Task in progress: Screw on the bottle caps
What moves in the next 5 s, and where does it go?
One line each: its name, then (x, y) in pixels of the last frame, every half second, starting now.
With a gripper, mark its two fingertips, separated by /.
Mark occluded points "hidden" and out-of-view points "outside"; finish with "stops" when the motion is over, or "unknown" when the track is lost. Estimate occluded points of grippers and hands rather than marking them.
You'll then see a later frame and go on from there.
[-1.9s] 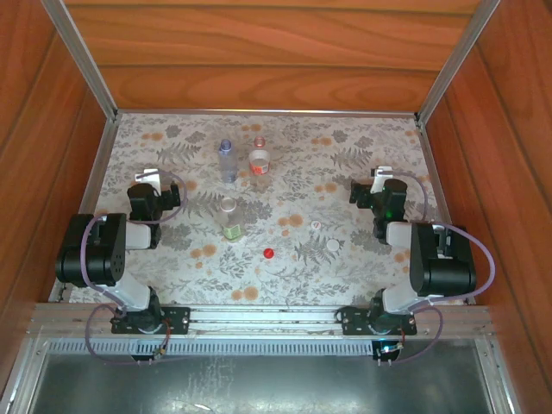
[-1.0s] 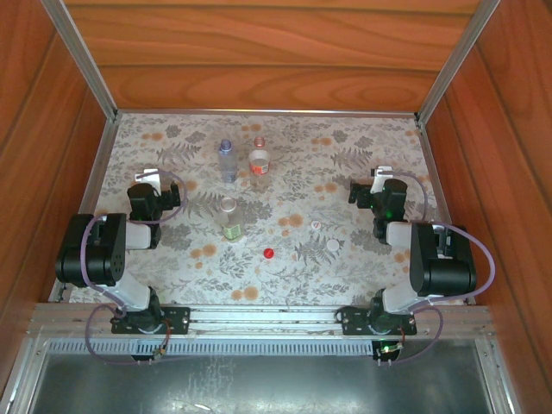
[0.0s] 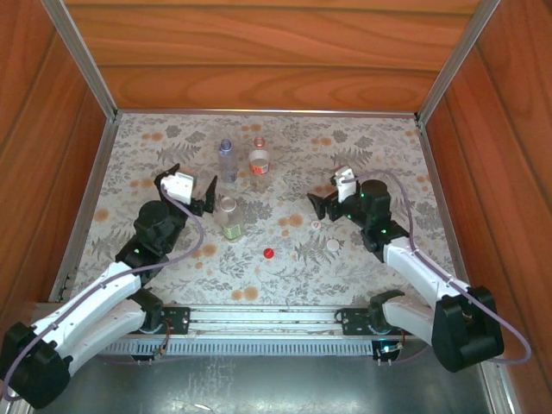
clear bottle with green label: (230, 220) (230, 220) (230, 220) (230, 220) (230, 220) (232, 219) (235, 217) (259, 208) (272, 207) (275, 211) (275, 212)
robot's left gripper: (180, 164)/(215, 176) (217, 181)/(247, 204) (216, 197)/(244, 217) (214, 205)/(241, 223) (217, 206)/(242, 224) (226, 209)/(246, 226) (235, 209)/(248, 222) (258, 198)/(268, 212) (275, 202)/(283, 218) (274, 200)/(284, 222) (274, 201)/(284, 222)
robot's right gripper: (308, 195)/(333, 179) (286, 214)/(305, 189) (283, 213)/(300, 189) (280, 213)/(297, 188) (274, 211)/(291, 186) (272, 213)/(289, 187) (272, 212)/(289, 187) (284, 214)/(304, 190) (303, 210)/(330, 195) (305, 207)/(333, 195) (301, 203)/(329, 192)

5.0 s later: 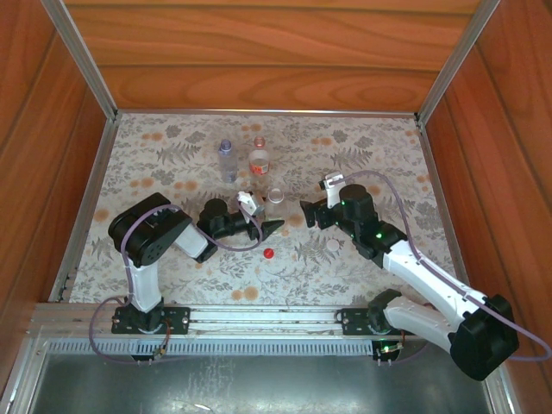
robot's right gripper: (301, 203)/(329, 192) (300, 204)/(328, 195) (322, 218)/(350, 218) (327, 243)/(348, 245) (325, 244)/(341, 245) (326, 244)/(340, 245) (327, 245)/(340, 246) (325, 231)/(338, 231) (317, 205)/(330, 203) (291, 185)/(304, 180) (276, 194)/(289, 187)

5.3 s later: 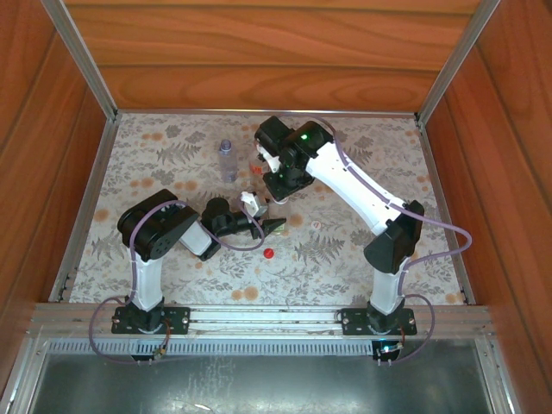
robot's right gripper: (275, 196)/(288, 189) (275, 198)/(287, 192) (272, 200)/(290, 190) (276, 194)/(298, 183) (289, 187)/(301, 183) (278, 190)/(285, 187) (282, 191)/(285, 190) (287, 202)/(292, 200) (279, 191)/(284, 190) (286, 208)/(290, 207) (285, 211)/(298, 192)

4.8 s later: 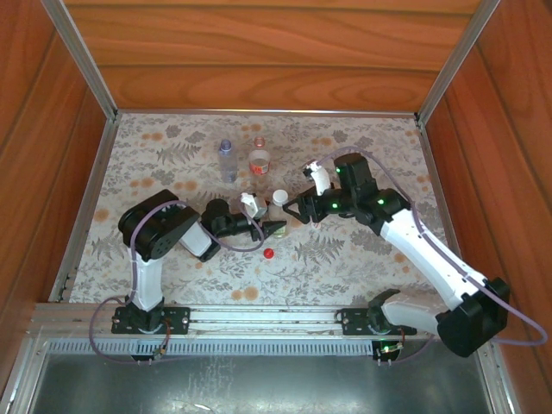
large white bottle cap: (280, 197) (282, 204) (281, 205) (283, 198) (284, 190) (287, 186) (285, 192) (284, 203) (284, 204) (285, 198) (282, 196)
robot's left gripper: (280, 206)/(286, 222) (285, 218)/(285, 235) (285, 219)/(284, 237) (285, 222)/(284, 239) (278, 204)/(284, 220) (273, 190)/(285, 205) (273, 198)/(282, 214) (280, 214)/(282, 232) (280, 214)/(283, 232) (279, 203)/(286, 220) (271, 190)/(283, 203)
robot's right gripper: (284, 209)/(297, 200) (281, 214)/(288, 192) (280, 218)/(282, 203) (276, 216)/(278, 204) (275, 197)/(281, 187) (283, 185)/(294, 184) (278, 187)/(294, 175) (276, 216)/(283, 198) (275, 215)/(281, 201) (277, 199)/(285, 191) (281, 185)/(293, 185)

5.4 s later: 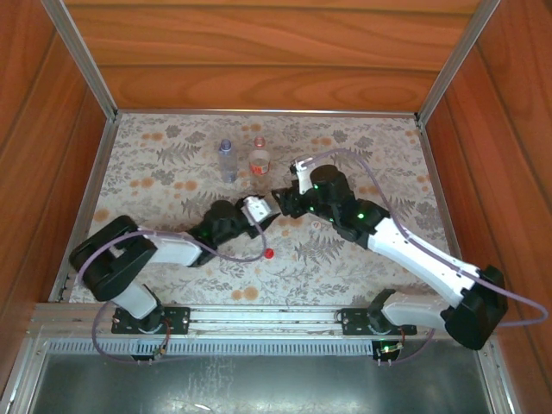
clear bottle with green label: (272, 210) (272, 219) (273, 225) (273, 225) (273, 225) (274, 218) (274, 210) (273, 206) (273, 209) (275, 213) (280, 207)
large white bottle cap: (280, 195) (278, 202) (277, 207) (278, 207) (278, 206) (278, 200) (279, 192) (280, 188) (277, 192) (278, 197) (283, 191)
robot's left gripper: (271, 197)/(280, 212) (277, 216)/(279, 233) (277, 218)/(279, 235) (277, 219)/(279, 236) (277, 219)/(279, 236) (276, 214)/(279, 230) (271, 195)/(283, 209) (270, 194)/(282, 208) (275, 203)/(283, 219) (275, 204)/(283, 219) (270, 199)/(285, 225)
robot's right gripper: (272, 193)/(291, 185) (269, 211)/(282, 191) (270, 213)/(276, 200) (269, 211)/(276, 197) (268, 212)/(275, 199) (269, 206)/(276, 196) (273, 183)/(284, 179) (273, 181)/(289, 178) (269, 190)/(289, 179) (270, 195)/(282, 187) (272, 192)/(283, 187)

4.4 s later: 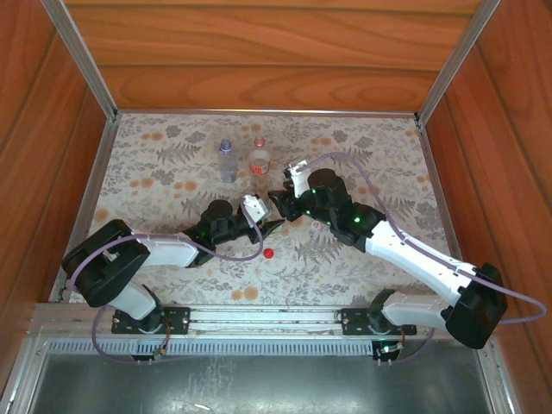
clear bottle with green label: (275, 213) (276, 213) (297, 184) (323, 158) (334, 145) (337, 141) stops
large white bottle cap: (278, 197) (279, 197) (300, 167) hidden hidden hidden hidden (343, 122) stops
robot's left gripper: (275, 204)/(284, 220) (272, 200)/(285, 223) (257, 210)/(273, 237) (253, 208)/(271, 234) (250, 209)/(269, 235) (249, 208)/(268, 234) (238, 202)/(259, 224) (236, 178)/(258, 198) (244, 163)/(265, 181) (250, 156)/(269, 172) (252, 154)/(269, 168)
robot's right gripper: (269, 194)/(283, 186) (271, 194)/(281, 188) (293, 163)/(304, 160) (324, 129)/(335, 128) (334, 118)/(345, 117) (328, 120)/(352, 117) (324, 129)/(350, 122) (296, 188)/(319, 175) (301, 203)/(323, 190) (302, 206)/(324, 194) (301, 207)/(324, 195)

